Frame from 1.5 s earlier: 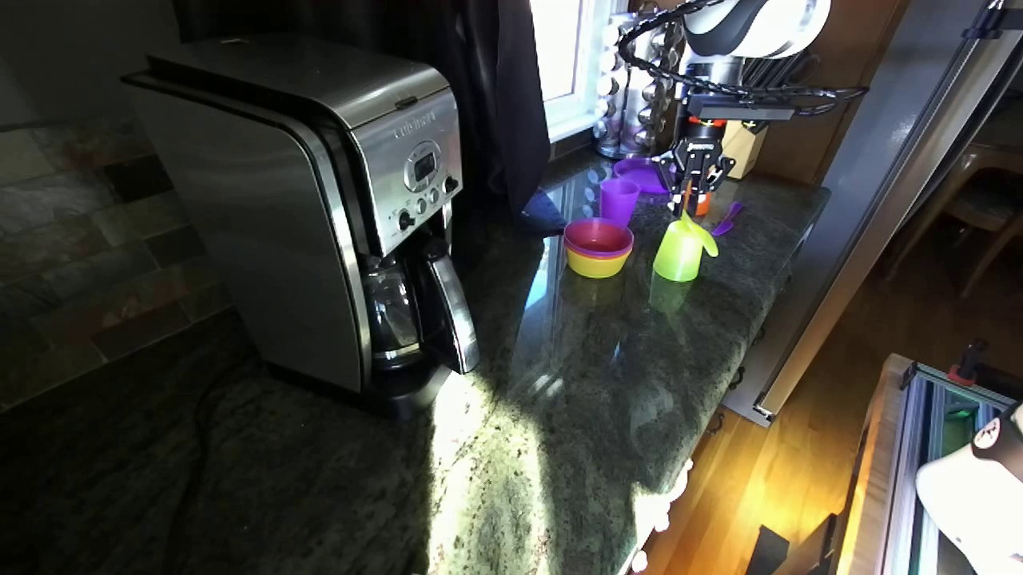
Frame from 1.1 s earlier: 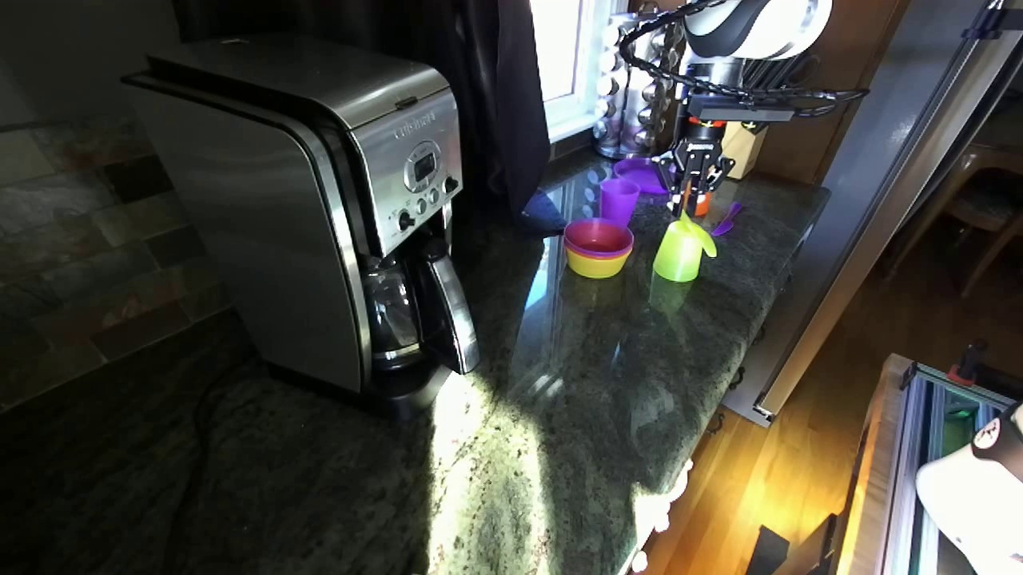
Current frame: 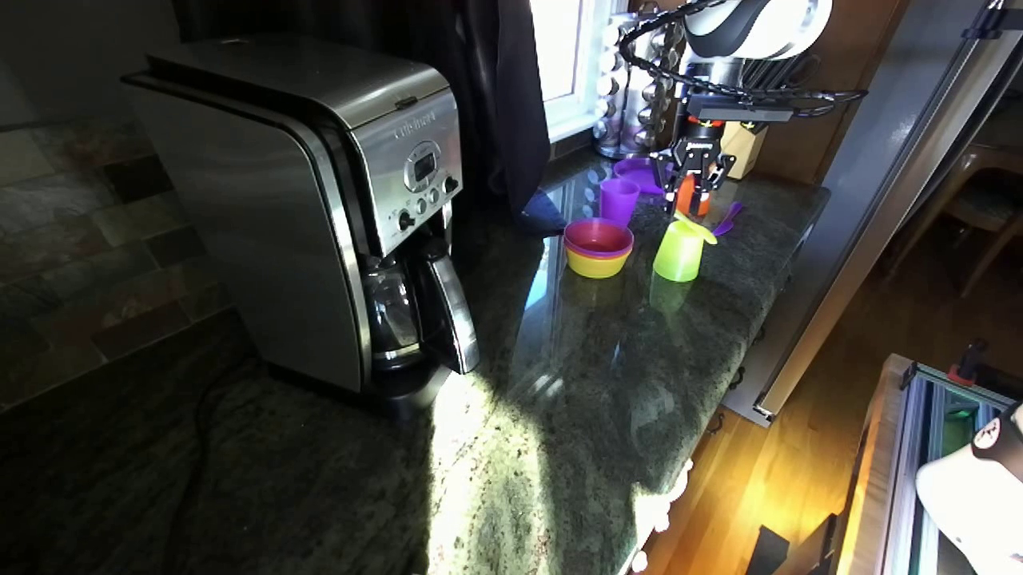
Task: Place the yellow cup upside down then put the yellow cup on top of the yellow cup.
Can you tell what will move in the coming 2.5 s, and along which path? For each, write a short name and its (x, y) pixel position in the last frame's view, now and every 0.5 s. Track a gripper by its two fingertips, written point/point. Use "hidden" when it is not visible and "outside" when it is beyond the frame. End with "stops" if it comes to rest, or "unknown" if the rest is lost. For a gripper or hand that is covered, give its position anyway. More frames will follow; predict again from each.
gripper: (692, 214)/(672, 214) (706, 207)/(661, 208) (708, 203)/(661, 205) (709, 189)/(666, 191) (727, 181)/(686, 182) (739, 178)/(698, 180)

